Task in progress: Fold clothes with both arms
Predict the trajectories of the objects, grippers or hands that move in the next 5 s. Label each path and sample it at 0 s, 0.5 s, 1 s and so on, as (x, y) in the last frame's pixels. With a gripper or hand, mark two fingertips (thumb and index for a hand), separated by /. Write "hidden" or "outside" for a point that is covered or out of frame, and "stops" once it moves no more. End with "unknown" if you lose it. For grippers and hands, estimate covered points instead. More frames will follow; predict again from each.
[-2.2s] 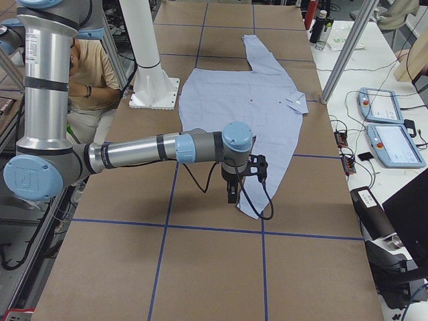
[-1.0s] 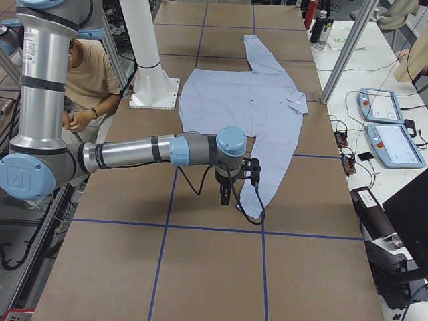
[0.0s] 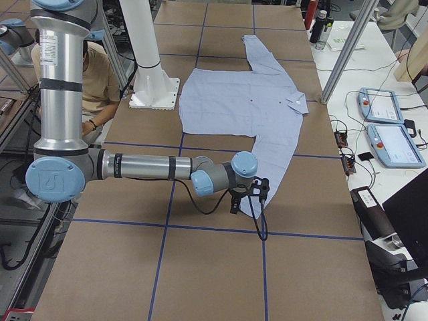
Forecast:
light blue shirt: (250, 112) (250, 112) (250, 112) (250, 112) (250, 112) (250, 112) (249, 109) (248, 107) (246, 105) (245, 103) (244, 100)
hand on the left: outside outside outside outside (63, 115)/(64, 120) (63, 116)/(64, 121) (64, 113)/(68, 118) (65, 110)/(72, 115) stops
hand on the right: (78, 127)/(76, 134) outside outside outside outside outside outside (71, 116)/(66, 122) stops
robot's right gripper: (238, 190)/(234, 209) (242, 192)/(236, 208) (248, 195)/(240, 210) (248, 195)/(239, 210) (247, 197)/(240, 210) (246, 199)/(243, 204) (252, 183)/(251, 184) (266, 142)/(265, 143) (269, 104)/(269, 105) (269, 82)/(269, 83) (270, 74)/(269, 75)

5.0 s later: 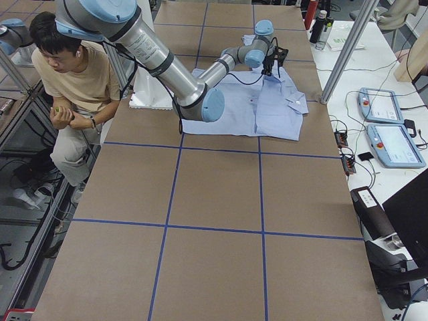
hand on the right: (69, 114)/(64, 121) (69, 114)/(64, 120) (69, 114)/(64, 120) (69, 114)/(64, 120) (70, 113)/(66, 118) (71, 111)/(67, 115) (70, 94)/(66, 97) (70, 80)/(64, 82) (70, 81)/(64, 83) (70, 86)/(65, 88) (71, 91)/(66, 94)
robot's left gripper: outside/(233, 1) outside/(233, 1) outside/(234, 1) outside (255, 9)/(254, 13) (251, 27)/(250, 30) (246, 34)/(246, 37) (245, 36)/(245, 39) (245, 37)/(246, 39) (245, 38)/(245, 38) (251, 37)/(251, 37)
robot's right gripper: (270, 75)/(269, 76) (270, 73)/(270, 74) (271, 70)/(268, 76) (273, 64)/(265, 76) (272, 83)/(262, 94) (267, 96)/(258, 108) stops

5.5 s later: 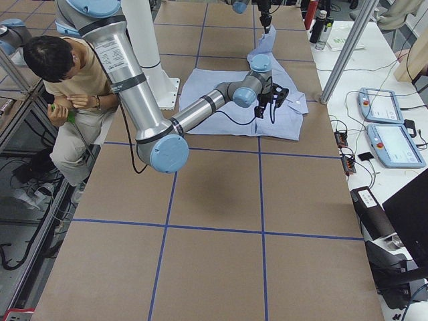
hand on the right: (72, 96)/(67, 99) (70, 93)/(65, 96) (69, 90)/(63, 92) (68, 88)/(62, 89) outside outside outside (81, 128)/(78, 136) (79, 128)/(74, 134) stops
robot's left gripper: (266, 35)/(266, 35) (260, 52)/(260, 52) (258, 71)/(258, 71) (261, 76)/(261, 76) (255, 83)/(255, 83) (252, 85)/(253, 85) (248, 85)/(256, 83) (235, 67)/(241, 64) (231, 50)/(236, 48) stops
robot's right gripper: (271, 104)/(262, 118) (274, 116)/(265, 131) (273, 117)/(264, 133) (273, 117)/(265, 132) (273, 118)/(265, 133) (272, 120)/(264, 135) (270, 122)/(261, 137) (247, 115)/(237, 129) (215, 114)/(205, 125) (198, 120)/(189, 129) (193, 124)/(184, 132)

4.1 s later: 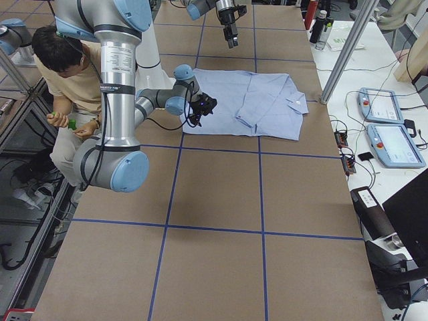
robot's left gripper: (232, 48)/(236, 46) (234, 48)/(238, 46) (233, 48)/(237, 47) (233, 49)/(237, 47) (233, 49)/(237, 47) (227, 52)/(230, 51) (205, 56)/(208, 59) (198, 61)/(201, 65) (195, 66)/(198, 70) (195, 68)/(198, 72) (196, 70)/(197, 72)
robot's right gripper: (209, 115)/(198, 126) (196, 121)/(187, 130) (193, 125)/(184, 133) (191, 126)/(182, 134) (188, 129)/(185, 132) (187, 125)/(187, 125) stops

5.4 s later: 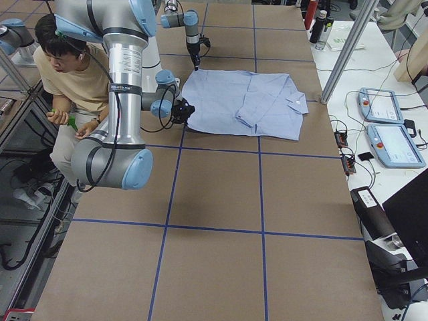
light blue shirt: (242, 104) (241, 102) (240, 100) (240, 99) (242, 98) (248, 100) (254, 100) (258, 101) (262, 102) (264, 103) (265, 103)
hand on the right: (80, 129)/(76, 135) (80, 129)/(76, 135) (80, 128)/(76, 134) (80, 128)/(76, 133) (80, 127)/(76, 133) (79, 127)/(75, 133) (77, 128)/(73, 133) (76, 128)/(71, 132) (75, 128)/(70, 132) (75, 125)/(69, 129) (74, 122)/(69, 126)
robot's left gripper: (197, 70)/(197, 71) (197, 64)/(197, 64) (196, 57)/(196, 57) (195, 55)/(195, 55) (208, 49)/(209, 49) (227, 47)/(227, 47) (235, 45)/(235, 45) (248, 49)/(248, 49) (259, 50)/(259, 50) (268, 56)/(268, 56) (277, 61)/(277, 61)
robot's right gripper: (187, 125)/(187, 125) (187, 123)/(186, 123) (182, 117)/(182, 117) (182, 113)/(182, 113) (191, 113)/(191, 113) (203, 107)/(203, 107) (215, 107)/(215, 108) (231, 108)/(231, 108) (246, 111)/(245, 111) (258, 113)/(258, 113) (269, 117)/(269, 117)

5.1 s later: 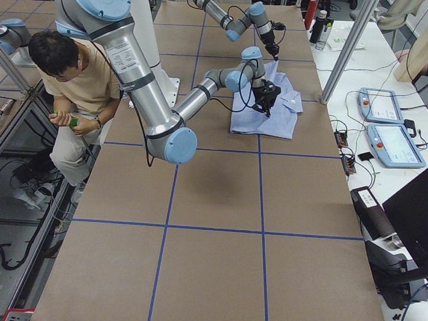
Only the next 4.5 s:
hand on the left: (60, 112)/(70, 117) (61, 114)/(71, 118) (62, 114)/(72, 118) (62, 113)/(72, 118) (64, 111)/(73, 116) (70, 101)/(77, 105) (76, 95)/(79, 100) (78, 96)/(82, 101) (79, 98)/(85, 102) (80, 99)/(87, 103)
hand on the right: (74, 121)/(69, 126) (75, 121)/(70, 127) (76, 120)/(70, 127) (76, 120)/(71, 126) (76, 119)/(71, 124) (78, 115)/(73, 118) (82, 109)/(72, 112) (83, 116)/(74, 121) (83, 123)/(76, 130) (84, 127)/(77, 135)
robot's left gripper: (279, 62)/(279, 62) (287, 62)/(287, 62) (289, 63)/(289, 63) (289, 64)/(289, 64) (290, 65)/(290, 65) (289, 65)/(290, 66) (287, 62)/(291, 63) stops
robot's right gripper: (271, 118)/(271, 118) (279, 123)/(279, 123) (283, 125)/(282, 125) (285, 128)/(284, 129) (286, 128)/(286, 129) (287, 130)/(284, 132) (279, 119)/(268, 129) (252, 121)/(241, 131) (248, 123)/(237, 133) (244, 126)/(240, 129)

